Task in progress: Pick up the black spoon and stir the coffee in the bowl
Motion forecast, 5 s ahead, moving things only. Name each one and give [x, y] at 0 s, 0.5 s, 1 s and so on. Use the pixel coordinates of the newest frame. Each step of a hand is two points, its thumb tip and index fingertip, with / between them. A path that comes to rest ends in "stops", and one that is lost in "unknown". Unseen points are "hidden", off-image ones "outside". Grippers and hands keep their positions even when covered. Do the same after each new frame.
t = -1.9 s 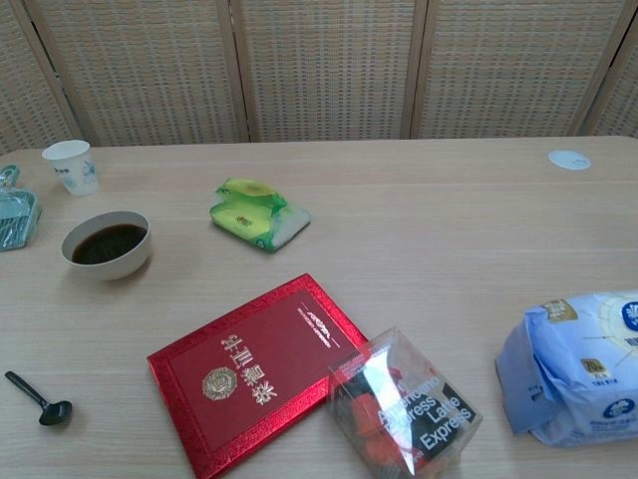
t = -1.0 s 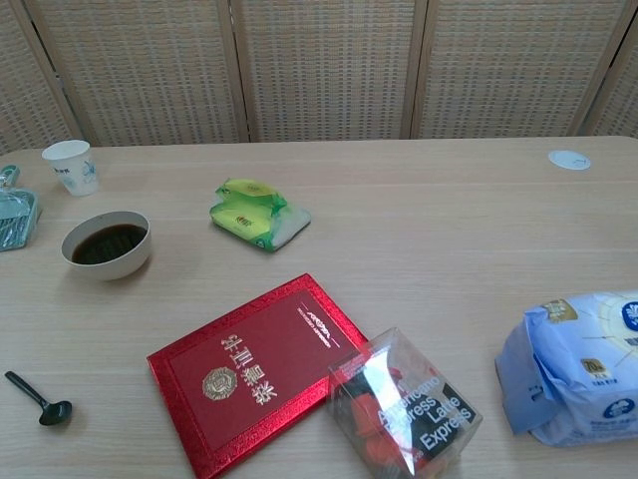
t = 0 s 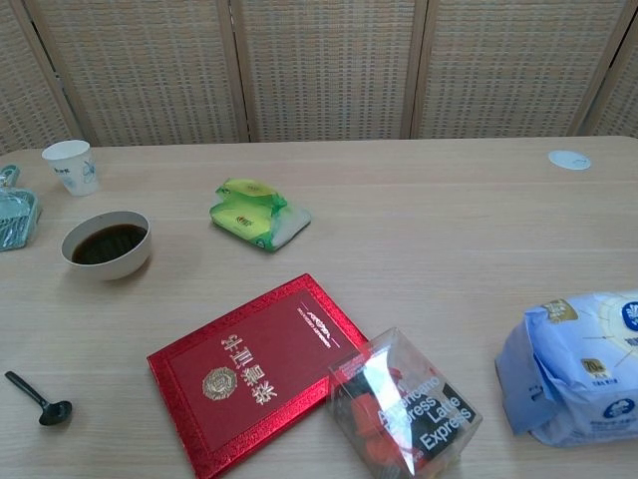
black spoon: [42, 401] [42, 401] [42, 401] [46, 395] [46, 397] [52, 391] [53, 389] [46, 390] [37, 357] [19, 286] [22, 225]
left robot hand: outside [0, 375]/[10, 345] [8, 379]/[27, 353] [9, 373]/[21, 363] [12, 371]/[21, 368] [15, 372]/[23, 366] [13, 374]/[21, 367] [3, 379]/[10, 372] [0, 342]/[0, 335] [0, 266]/[0, 258] [0, 193]/[3, 186]

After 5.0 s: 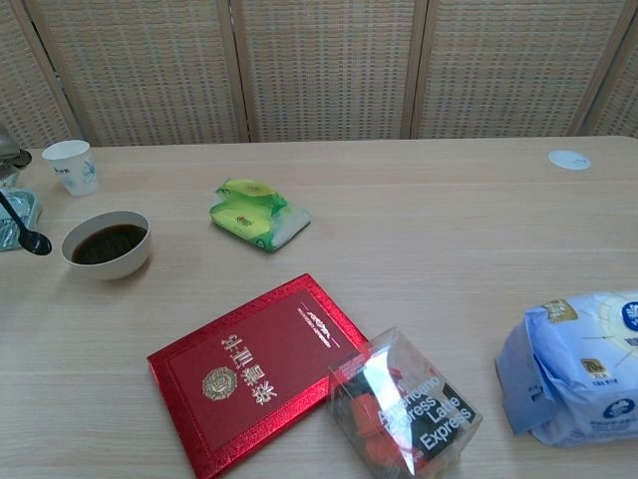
black spoon: [22, 225] [58, 215] [97, 226] [118, 221] [109, 223] [101, 232] [117, 226] [96, 229] [107, 227] [117, 221] [102, 231]
left robot hand: [0, 193]/[3, 186] [30, 173]/[40, 169] [75, 187]/[86, 183] [101, 188]/[112, 184] [91, 193]/[102, 188] [81, 202]/[92, 197] [100, 194]/[111, 190] [74, 197]/[85, 192] [88, 198]/[99, 193] [96, 191]/[107, 186] [81, 202]/[92, 197]

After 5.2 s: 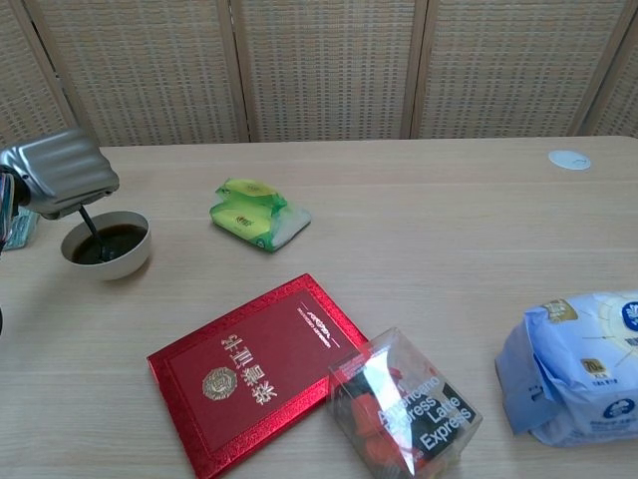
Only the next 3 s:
black spoon: [97, 235] [107, 230] [101, 230] [102, 229] [105, 228] stops
left robot hand: [76, 207]/[87, 202] [86, 204]/[97, 198] [79, 204]/[89, 198] [81, 203]/[94, 195] [81, 198]/[107, 179] [54, 195]/[98, 140] [19, 198]/[64, 108]

